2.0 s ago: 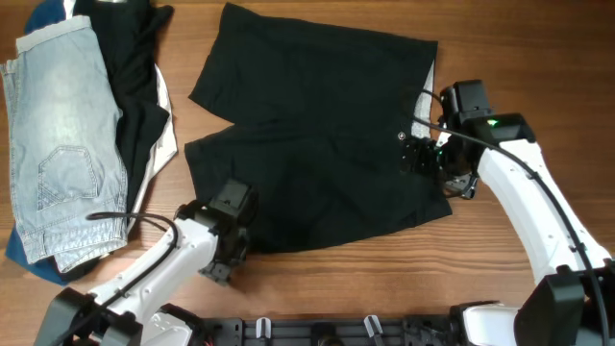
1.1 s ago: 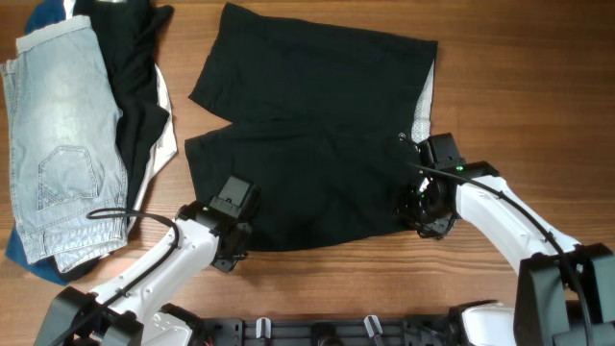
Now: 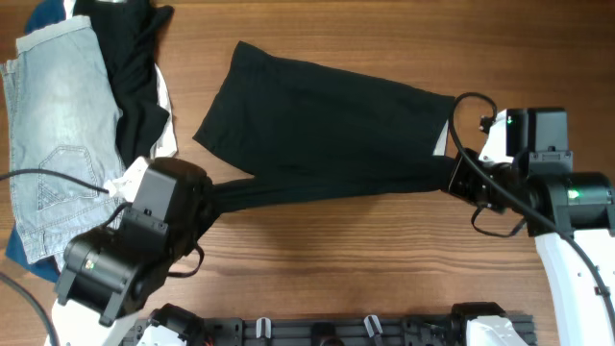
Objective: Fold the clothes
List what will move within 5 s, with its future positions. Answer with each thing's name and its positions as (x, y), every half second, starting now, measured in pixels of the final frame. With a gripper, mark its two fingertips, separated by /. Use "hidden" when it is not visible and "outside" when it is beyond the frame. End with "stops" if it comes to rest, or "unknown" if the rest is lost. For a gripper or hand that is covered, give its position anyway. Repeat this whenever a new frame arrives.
black shorts: (323, 133) (336, 119) (334, 114) (332, 113) (317, 120) (310, 122) (343, 119) (378, 109) (356, 109) (325, 113) (312, 113)
robot's left gripper: (198, 203)/(198, 203) (227, 79)/(228, 79) (192, 90)/(234, 69) (201, 129)/(233, 121) (180, 139)/(192, 133) (174, 145)/(201, 131) (231, 124)/(231, 124) (280, 123)/(280, 123) (293, 122)/(293, 122) (267, 123)/(270, 121) (196, 91)/(210, 78)
robot's right gripper: (446, 174)/(447, 175) (440, 96)/(440, 96) (424, 76)/(462, 92) (420, 109)/(460, 121) (418, 116)/(457, 128) (405, 125)/(407, 126) (476, 91)/(477, 92) (471, 60)/(472, 61) (417, 53)/(418, 53) (311, 86)/(312, 86) (294, 108)/(323, 99)

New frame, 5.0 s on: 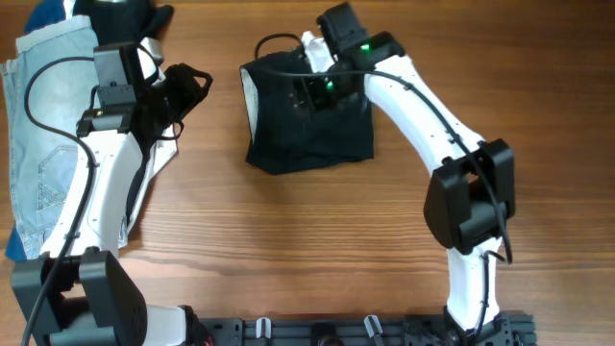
black shorts: (309, 113) (346, 113) (420, 114) (427, 102) (439, 81) (444, 73) (452, 67) (466, 58) (468, 62) stops
robot's left gripper: (196, 90)/(210, 78) (193, 94)/(208, 80) (193, 97)/(208, 84) (193, 100)/(208, 86) (193, 100)/(209, 86) (190, 104)/(212, 86) (191, 105)/(212, 87) (189, 105)/(210, 87) (182, 110)/(214, 82) stops
robot's right gripper: (288, 109)/(319, 99) (359, 125)/(393, 131) (408, 97)/(445, 122) (418, 152)/(444, 181) (472, 93)/(491, 122) (411, 35)/(461, 33) (413, 84)/(451, 80) (429, 72)/(465, 66) (471, 6)/outside (433, 65)/(475, 62) (445, 65)/(484, 66)

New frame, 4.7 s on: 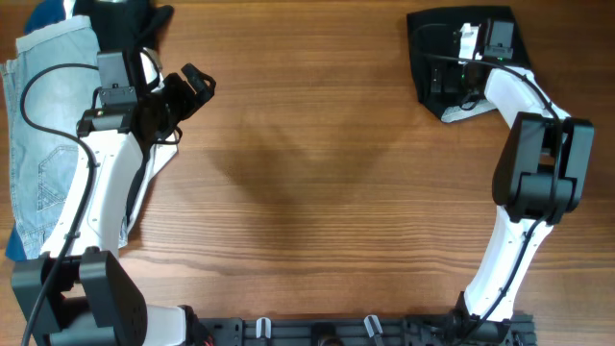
black shorts: (468, 62) (473, 59) (478, 55) (482, 52) stops
robot's left gripper: (181, 110)/(213, 82) (181, 110)/(213, 82) (177, 111)/(210, 83) (146, 93)/(186, 66) (135, 169)/(183, 161) (151, 188)/(195, 179) stops
robot's right gripper: (435, 76)/(475, 75) (447, 63)/(486, 65) outside outside outside outside outside (461, 1)/outside (430, 130)/(497, 109) (413, 188)/(466, 170) (418, 187)/(471, 171)

